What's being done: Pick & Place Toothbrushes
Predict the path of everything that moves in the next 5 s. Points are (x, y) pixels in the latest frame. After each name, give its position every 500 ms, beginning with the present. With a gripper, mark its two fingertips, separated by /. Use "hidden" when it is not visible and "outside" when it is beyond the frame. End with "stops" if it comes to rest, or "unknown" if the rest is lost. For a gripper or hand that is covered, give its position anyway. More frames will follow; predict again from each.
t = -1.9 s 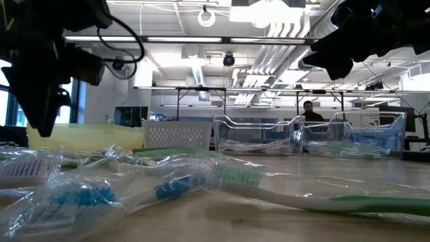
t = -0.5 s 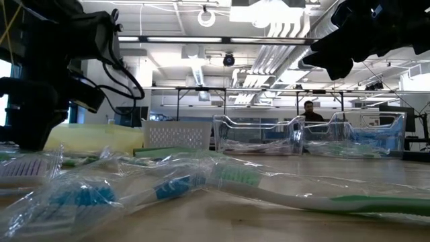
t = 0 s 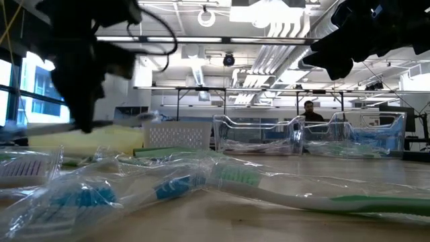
wrapped purple toothbrush: (75, 126) (169, 58) (211, 48) (239, 56) (248, 81) (253, 109) (254, 117) (255, 138) (255, 143) stops
robot's left gripper: (83, 134)/(82, 134) (167, 69)/(167, 68) (212, 50)/(212, 50) (237, 67)/(237, 66) (255, 86)/(256, 86) (255, 114)/(255, 114) (254, 122)/(254, 121) (251, 122)/(255, 122) (253, 120)/(257, 120) (268, 98)/(269, 99) (254, 83)/(252, 83)
robot's right gripper: (311, 49)/(304, 61) (313, 47)/(306, 59) (330, 27)/(316, 43) (330, 27)/(316, 43) (330, 32)/(316, 48) (329, 36)/(316, 51) (330, 38)/(316, 52) (330, 39)/(317, 54) (330, 40)/(317, 54) (331, 42)/(318, 56) (332, 44)/(318, 58)

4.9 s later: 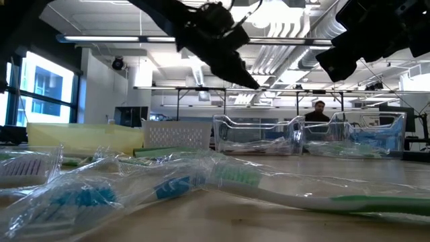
wrapped purple toothbrush: hidden hidden hidden hidden hidden hidden hidden hidden hidden (13, 155) (52, 157)
wrapped green toothbrush: (34, 159) (34, 159) (34, 159) (34, 159) (34, 159) (34, 159) (34, 159) (34, 159) (37, 158) (51, 155) (67, 152)
robot's left gripper: (259, 87)/(258, 87) (212, 56)/(209, 56) (169, 31)/(161, 26) (166, 30)/(158, 21) (167, 35)/(162, 23) (56, 88)/(63, 74) outside outside outside outside (69, 152)/(69, 152)
robot's right gripper: (332, 44)/(318, 58) (332, 45)/(319, 59) (332, 45)/(319, 59) (332, 45)/(319, 59) (327, 28)/(313, 43) (331, 40)/(317, 54) (331, 42)/(317, 56) stops

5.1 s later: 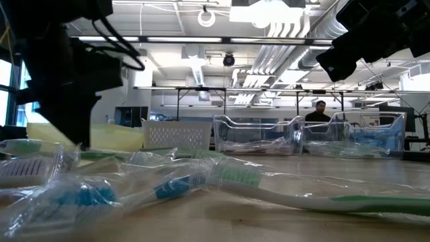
wrapped purple toothbrush: (62, 157) (62, 157) (62, 157) (62, 157) (62, 157) (62, 157) (62, 157) (62, 157) (62, 157) (89, 142) (133, 117)
wrapped green toothbrush: (70, 152) (70, 152) (70, 152) (70, 152) (70, 152) (70, 152) (70, 152) (70, 152) (70, 152) (104, 144) (162, 130)
robot's left gripper: (84, 149)/(84, 149) (95, 141)/(95, 141) (87, 123)/(87, 123) (81, 132)/(81, 132) (72, 136)/(72, 136) (76, 136)/(64, 136) (84, 137)/(64, 137) (77, 148)/(56, 147) (66, 168)/(44, 166) (61, 169)/(57, 168) (103, 145)/(102, 145)
robot's right gripper: (332, 45)/(319, 59) (332, 45)/(319, 59) (332, 45)/(318, 58) (332, 44)/(318, 58) (331, 41)/(317, 55) (319, 47)/(310, 60) (321, 51)/(311, 63) stops

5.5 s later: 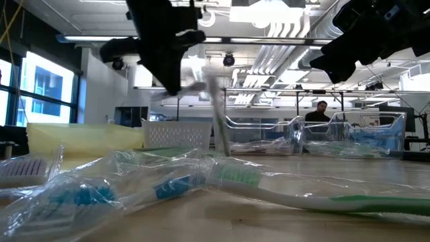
wrapped purple toothbrush: (178, 91) (212, 72) (236, 68) (241, 75) (241, 91) (242, 107) (246, 125) (251, 144) stops
wrapped green toothbrush: (219, 117) (275, 161) stops
robot's left gripper: (174, 96)/(173, 96) (211, 75)/(210, 75) (239, 62)/(239, 62) (247, 75)/(247, 75) (246, 103)/(247, 103) (245, 106)/(245, 106) (243, 106)/(246, 107) (243, 103)/(248, 106) (243, 104)/(248, 106) (251, 95)/(254, 98) (245, 53)/(247, 54)
robot's right gripper: (322, 51)/(312, 64) (326, 40)/(314, 55) (345, 20)/(326, 38) (336, 29)/(320, 44) (336, 29)/(320, 45) (337, 31)/(320, 46) (337, 31)/(320, 47) (337, 31)/(320, 47) (337, 32)/(320, 47) (339, 37)/(323, 52) (339, 42)/(323, 57)

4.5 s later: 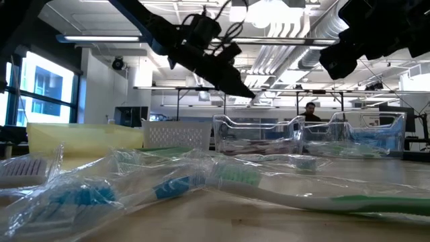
robot's left gripper: (251, 95)/(254, 98) (245, 53)/(247, 54) (217, 20)/(212, 21) (192, 8)/(176, 5) (173, 10)/(161, 15) (135, 6)/(124, 13) (122, 8)/(110, 15) (121, 17)/(108, 25) (121, 18)/(108, 26) (121, 17)/(108, 25) (120, 22)/(107, 29)
robot's right gripper: (339, 37)/(323, 52) (339, 42)/(323, 57) (339, 42)/(323, 57) (338, 41)/(322, 56) (337, 40)/(322, 55) (311, 37)/(301, 51) (280, 58)/(279, 66) (275, 95)/(275, 96) (281, 123)/(281, 123) (282, 133)/(282, 133) (282, 149)/(292, 151)

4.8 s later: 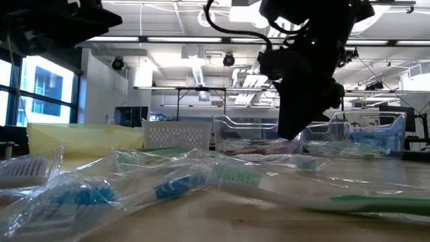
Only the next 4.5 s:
wrapped green toothbrush: (277, 161) (277, 161) (283, 157) (295, 112) (309, 105) (324, 108) (336, 114) (337, 123) (340, 135) (341, 143)
robot's right gripper: (285, 137)/(290, 139) (280, 165)/(290, 165) (285, 165)/(286, 165) (293, 120)/(293, 120) (320, 85)/(321, 85) (340, 93)/(340, 93) (345, 113)/(346, 113) (349, 124)/(349, 124) (347, 127)/(347, 126) (345, 127)/(352, 124)

